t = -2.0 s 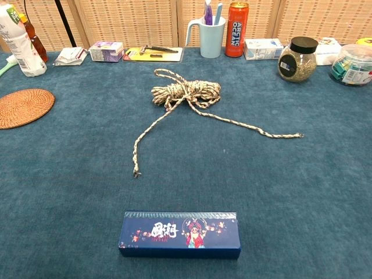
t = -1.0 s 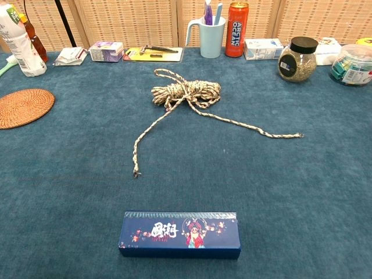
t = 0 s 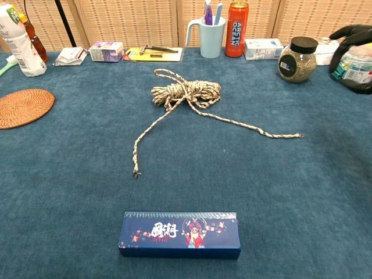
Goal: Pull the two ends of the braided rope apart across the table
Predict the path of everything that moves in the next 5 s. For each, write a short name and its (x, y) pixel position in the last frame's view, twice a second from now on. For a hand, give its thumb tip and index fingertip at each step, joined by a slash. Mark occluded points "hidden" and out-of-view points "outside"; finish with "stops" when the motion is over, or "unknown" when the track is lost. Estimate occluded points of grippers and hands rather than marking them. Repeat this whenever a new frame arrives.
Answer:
right robot hand: (341, 81)/(331, 71) (300, 105)/(289, 95) (288, 127)/(280, 118) (288, 135)/(281, 127) (289, 139)/(283, 132) (289, 140)/(285, 135) (289, 139)/(286, 135) (288, 137)/(287, 134) (289, 133)/(287, 130) (291, 128)/(289, 124) (296, 125)/(294, 121)

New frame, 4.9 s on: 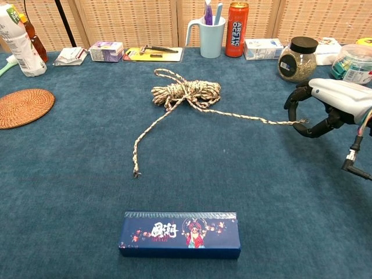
left robot hand: outside (39, 134)/(65, 119) (85, 152)/(107, 141) (109, 158)/(126, 149) (123, 164)/(138, 157) (135, 169)/(146, 163) (140, 168)/(146, 164) (141, 167)/(145, 164) (140, 167)/(144, 164) (140, 166)/(144, 164) (132, 160)/(136, 158)
right robot hand: (295, 125)/(293, 121) (300, 123)/(299, 120) (302, 126)/(301, 123) (305, 127)/(303, 124) (307, 128)/(305, 125) (309, 130)/(308, 127) (311, 131)/(310, 128) (312, 132)/(311, 129) (313, 133)/(312, 129) (314, 133)/(313, 130) (313, 130)/(312, 127)

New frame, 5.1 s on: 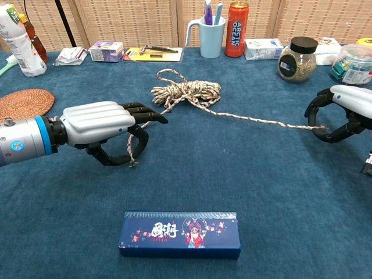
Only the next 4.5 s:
braided rope: (195, 101) (194, 98) (191, 95) (187, 94) (186, 102) (187, 102) (186, 102) (178, 106) (189, 110) (189, 110)
left robot hand: (130, 158)/(134, 156) (96, 133)/(99, 131) (52, 110)/(55, 108) (11, 97)/(15, 95) outside outside (48, 81)/(53, 79) (63, 105)/(97, 49) (0, 87)/(27, 40) outside
right robot hand: (313, 129)/(312, 126) (321, 116)/(319, 113) (332, 104)/(331, 101) outside outside outside (331, 84)/(330, 80) (318, 90)/(295, 49) (351, 83)/(349, 40) outside

